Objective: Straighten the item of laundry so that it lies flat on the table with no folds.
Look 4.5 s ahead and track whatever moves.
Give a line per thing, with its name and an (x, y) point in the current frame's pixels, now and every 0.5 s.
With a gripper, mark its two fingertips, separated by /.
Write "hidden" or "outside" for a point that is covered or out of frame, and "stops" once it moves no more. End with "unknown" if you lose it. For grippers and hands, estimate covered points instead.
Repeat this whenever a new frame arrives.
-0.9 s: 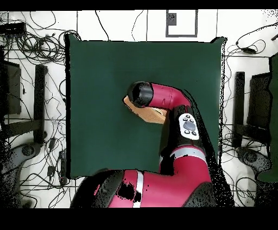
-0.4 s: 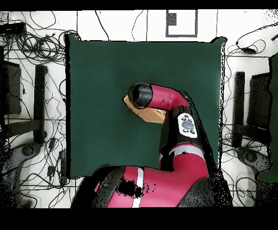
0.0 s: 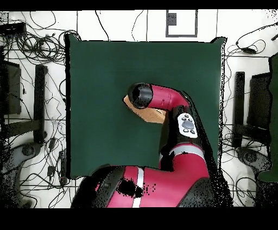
tan cloth: (148, 108) (148, 108) (148, 108) (148, 108) (148, 108) (148, 108) (148, 108) (148, 108) (149, 107) (155, 110)
gripper: (138, 92)/(147, 92) (139, 92)/(147, 93) (139, 92)/(147, 93) (139, 92)/(146, 93) (143, 92)/(143, 92) (143, 92)/(143, 92) (143, 92)/(143, 92) (144, 88)/(144, 88) (145, 86)/(145, 86) (147, 86)/(147, 86)

